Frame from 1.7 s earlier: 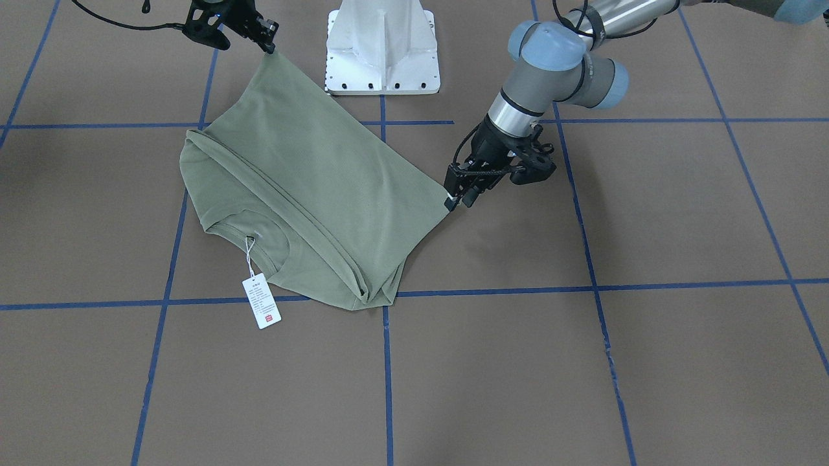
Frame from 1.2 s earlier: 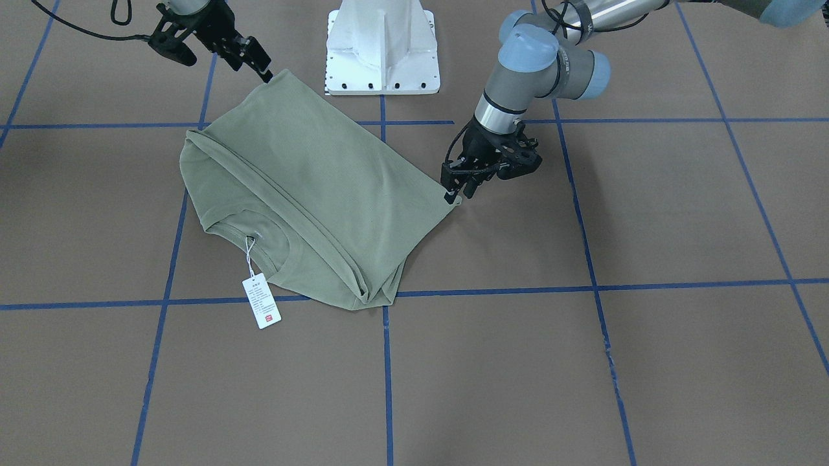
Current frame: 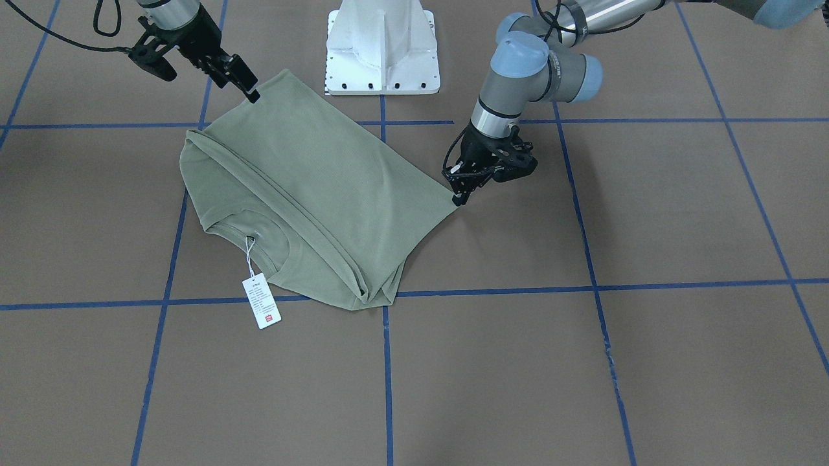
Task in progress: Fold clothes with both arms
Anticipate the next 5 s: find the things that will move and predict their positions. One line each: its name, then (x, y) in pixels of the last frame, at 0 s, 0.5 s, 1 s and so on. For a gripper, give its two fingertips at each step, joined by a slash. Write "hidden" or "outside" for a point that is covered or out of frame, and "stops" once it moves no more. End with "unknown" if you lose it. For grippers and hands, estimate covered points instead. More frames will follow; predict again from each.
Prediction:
green T-shirt with tag: (310, 198) (349, 229) (388, 260) (419, 287) (426, 298) stops
robot's left gripper: (460, 204)/(453, 206) (488, 229)/(487, 229) (540, 312)/(539, 312) (548, 407)/(547, 408) (545, 410)/(527, 418) (549, 356)/(532, 361) (560, 340)/(543, 345) (568, 337)/(552, 342) stops
robot's right gripper: (257, 102)/(227, 88) (256, 103)/(226, 89) (254, 105)/(225, 91) (253, 110)/(224, 96) (267, 124)/(236, 112) (336, 140)/(295, 132) (365, 142)/(322, 153) (380, 154)/(347, 168) (377, 161)/(363, 167) (371, 164)/(370, 164) (348, 170)/(346, 170)

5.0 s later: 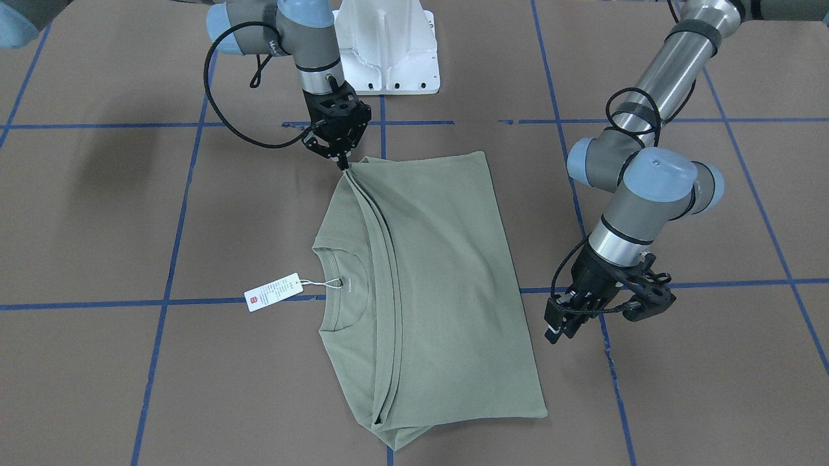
robot's right gripper: (345, 170)/(344, 170) (339, 162)/(338, 162) (344, 156)/(340, 157) (354, 154)/(324, 164) (354, 161)/(324, 160) (357, 175)/(328, 169) (356, 182)/(324, 173) (362, 184)/(331, 175) (360, 187)/(332, 179) (355, 186)/(336, 180) (355, 181)/(340, 177)

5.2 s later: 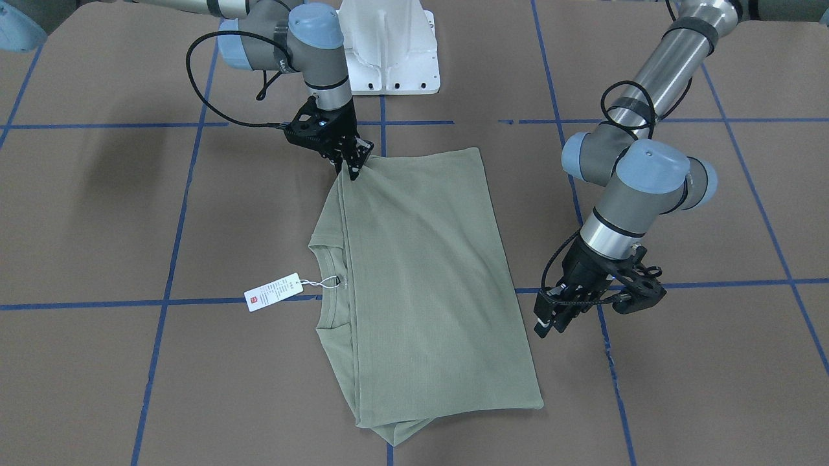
green T-shirt with tag: (418, 293) (414, 286) (410, 280) (406, 274) stops
robot's left gripper: (556, 331)/(539, 336) (556, 331)/(539, 336) (510, 293)/(495, 298) (469, 201)/(454, 205) (462, 165)/(445, 172) (468, 149)/(450, 157) (465, 143)/(449, 151) (460, 145)/(454, 148) (457, 143)/(455, 144) (459, 137)/(448, 143) (453, 136)/(451, 137)
robot's right gripper: (354, 180)/(342, 176) (350, 177)/(347, 176) (345, 165)/(343, 164) (337, 152)/(334, 152) stops

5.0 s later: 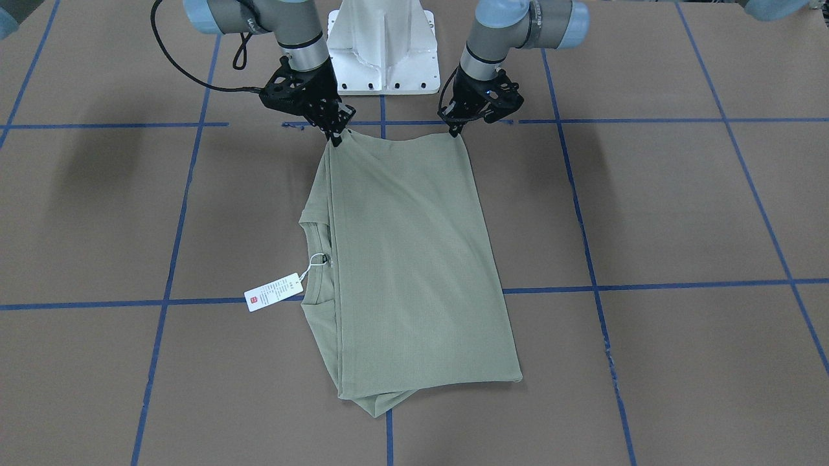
green T-shirt with tag: (403, 269) (390, 251) (381, 238) (379, 239) (383, 257) (387, 275) stops
robot's left gripper: (452, 136)/(451, 136) (442, 118)/(441, 119) (432, 98)/(432, 98) (437, 99)/(436, 99) (459, 161)/(458, 162) (479, 239)/(479, 239) (486, 295)/(485, 295) (533, 338)/(511, 348) (536, 331)/(510, 342) (568, 332)/(542, 340) (578, 325)/(552, 332)
robot's right gripper: (337, 146)/(334, 146) (315, 135)/(313, 135) (314, 118)/(311, 117) (310, 132)/(307, 131) (311, 202)/(309, 201) (325, 273)/(323, 272) (339, 316)/(327, 309) (321, 360)/(276, 348) (333, 340)/(288, 331) (357, 297)/(354, 297) (360, 309)/(360, 309)

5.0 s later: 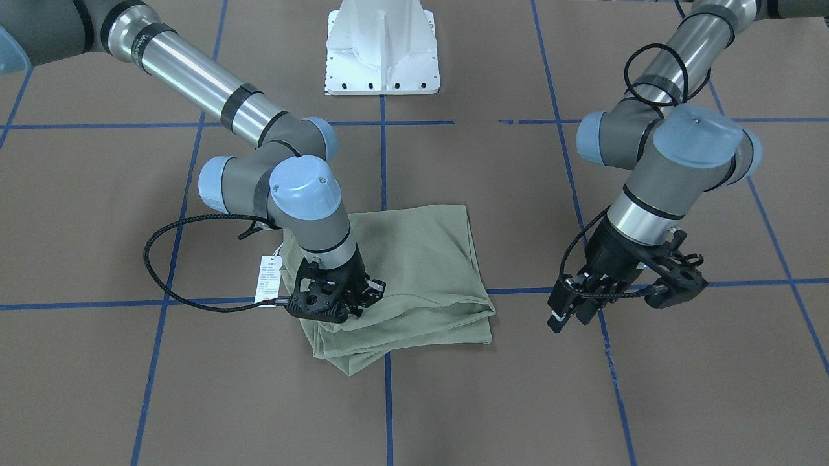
robot's left gripper: (579, 324)/(553, 331) (590, 318)/(565, 325) (617, 316)/(588, 318) (712, 310)/(676, 304) outside/(776, 262) outside outside outside outside outside outside
robot's right gripper: (358, 313)/(358, 313) (319, 364)/(319, 364) (228, 385)/(228, 385) (62, 361)/(62, 361) outside outside outside outside outside outside outside

